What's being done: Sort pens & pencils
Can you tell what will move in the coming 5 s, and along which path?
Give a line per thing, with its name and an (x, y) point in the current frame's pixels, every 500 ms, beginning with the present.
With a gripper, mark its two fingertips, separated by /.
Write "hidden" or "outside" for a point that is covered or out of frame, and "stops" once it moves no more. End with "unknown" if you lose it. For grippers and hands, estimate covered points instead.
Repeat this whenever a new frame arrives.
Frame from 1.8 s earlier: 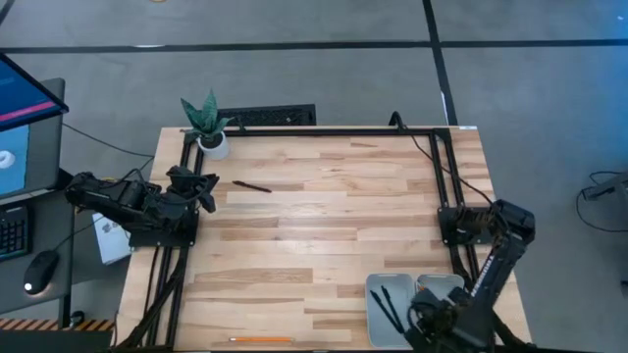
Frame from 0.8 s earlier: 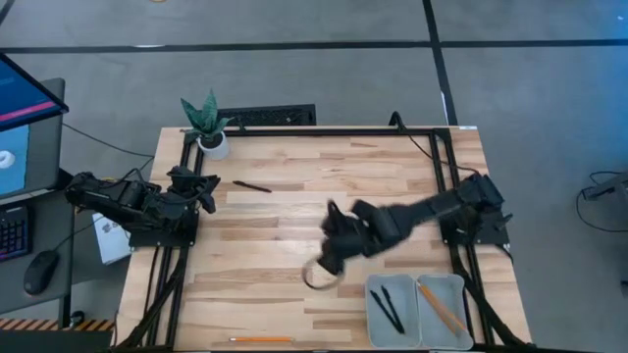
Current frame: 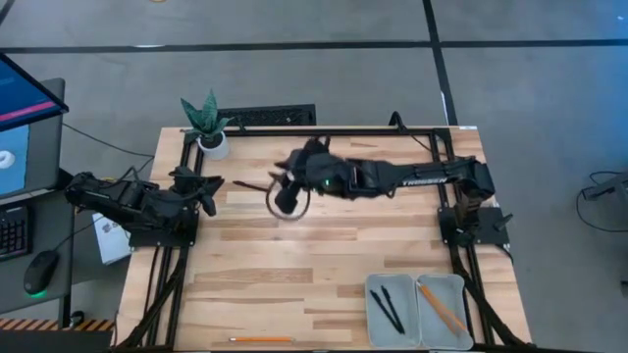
robot's left gripper: (222, 177)/(224, 180) (222, 174)/(225, 176) (216, 165)/(218, 166) (211, 160)/(214, 161) (211, 160)/(214, 161) (213, 162)/(216, 164) (213, 164)/(219, 165) (216, 165)/(220, 163) (221, 160)/(226, 161) (237, 152)/(246, 162) (246, 154)/(251, 167)
robot's right gripper: (270, 171)/(275, 163) (277, 147)/(281, 139) (288, 124)/(291, 118) (333, 135)/(336, 129) (361, 144)/(364, 138) (354, 148)/(358, 142) (352, 143)/(355, 137) stops

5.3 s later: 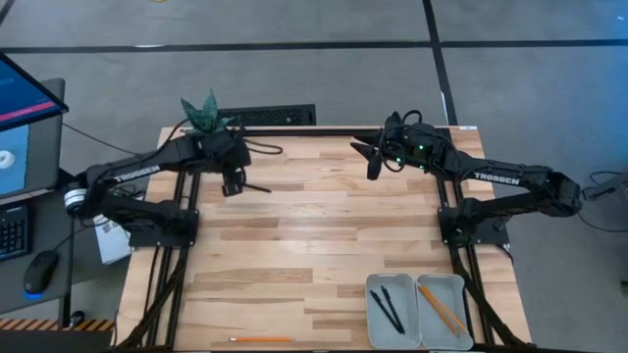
robot's left gripper: (240, 159)/(243, 171) (242, 163)/(241, 175) (247, 176)/(244, 187) (246, 175)/(244, 185) (247, 174)/(246, 185) (246, 179)/(245, 189) (246, 180)/(245, 189) stops

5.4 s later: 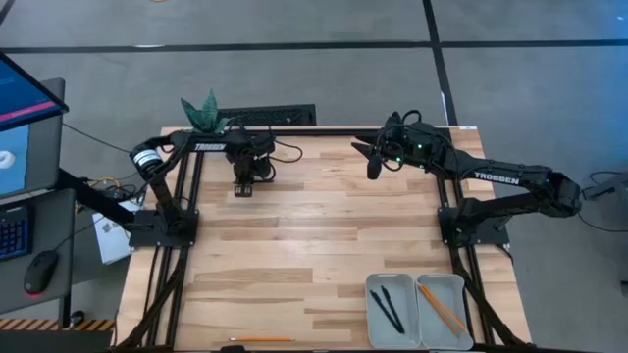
black pen: (253, 181) (258, 172) (272, 154) (298, 137) (306, 136) (320, 145) (326, 157) (333, 160) (339, 164) stops
robot's left gripper: (248, 182)/(248, 184) (252, 174)/(252, 175) (263, 154)/(263, 156) (296, 135)/(296, 138) (291, 127)/(290, 130) (309, 134)/(308, 136) (317, 142)/(315, 143) (329, 145)/(327, 147) stops
robot's right gripper: (352, 142)/(355, 136) (352, 143)/(355, 136) (352, 145)/(356, 137) (350, 141)/(355, 130) (349, 141)/(353, 132) (346, 156)/(348, 151) (346, 162)/(346, 159) (345, 163)/(345, 160) (344, 162)/(345, 159) (332, 166)/(334, 164) (331, 164)/(331, 162)

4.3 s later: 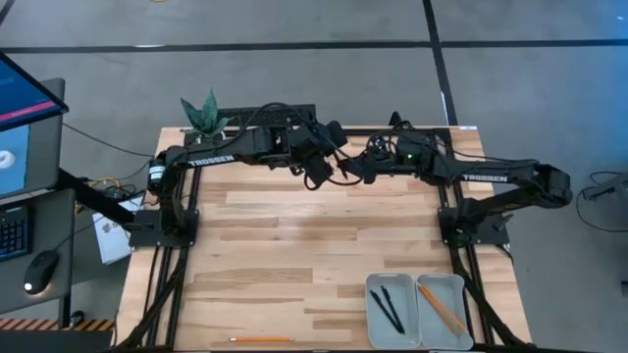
black pen: (339, 164) (339, 163) (339, 163) (339, 163) (339, 163) (339, 163) (336, 161) (330, 161) (324, 172) (333, 203) (360, 243)
robot's left gripper: (333, 148)/(331, 149) (333, 148)/(331, 150) (331, 147)/(330, 149) (331, 147)/(329, 149) (331, 147)/(329, 149) (331, 148)/(329, 149) (333, 147)/(327, 151) (320, 123)/(315, 131) (292, 124)/(292, 135) (260, 132)/(261, 143) (257, 148)/(259, 158)
robot's right gripper: (337, 165)/(339, 162) (330, 164)/(330, 161) (331, 164)/(331, 162) (331, 164)/(331, 163) (331, 165)/(332, 164) (331, 165)/(332, 164) (331, 165)/(332, 165) (331, 166)/(332, 166) (329, 187)/(329, 186) (335, 211)/(336, 209) (366, 257)/(367, 256)

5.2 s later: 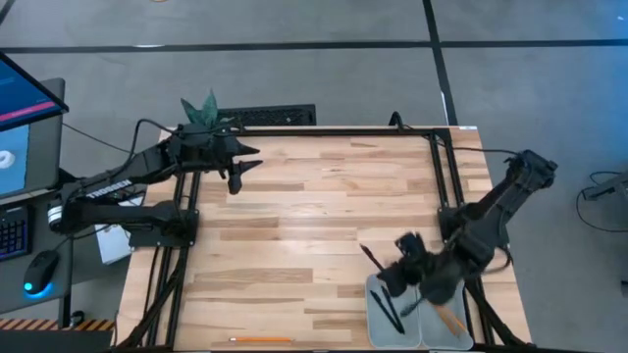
black pen: (373, 260) (386, 293) (386, 295) (385, 298) (385, 300) (385, 303) stops
robot's left gripper: (259, 151)/(262, 160) (260, 149)/(263, 159) (260, 150)/(263, 159) (260, 151)/(263, 160) (260, 151)/(263, 160) (260, 151)/(263, 160) (260, 151)/(263, 160) (260, 151)/(263, 160) (260, 151)/(263, 160) (258, 169)/(259, 179) (247, 202)/(244, 212)
robot's right gripper: (376, 274)/(378, 273) (390, 310)/(392, 310) (388, 305)/(391, 305) (387, 305)/(389, 305) (389, 309)/(392, 308) (388, 310)/(392, 308) (385, 312)/(394, 308) (380, 314)/(388, 308) (360, 287)/(365, 277) (329, 254)/(333, 244) (306, 237)/(310, 228)

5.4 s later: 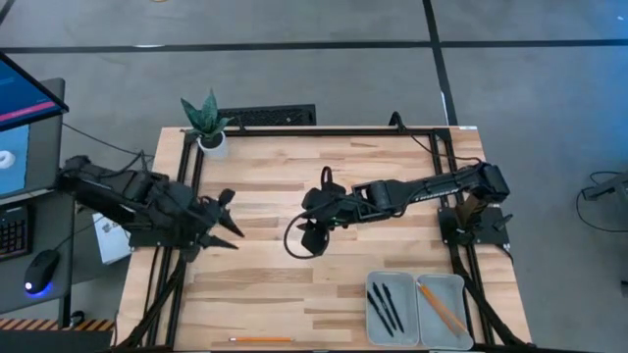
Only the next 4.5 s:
robot's left gripper: (244, 236)/(238, 246) (245, 255)/(241, 265) (256, 269)/(254, 278) (264, 291)/(258, 309) (257, 310)/(253, 331) (256, 326)/(255, 347) (255, 330)/(257, 351) (249, 326)/(252, 346) stops
robot's right gripper: (298, 227)/(302, 217) (301, 227)/(304, 217) (319, 244)/(320, 233) (325, 252)/(325, 241) (326, 248)/(326, 237) (324, 249)/(325, 238) stops

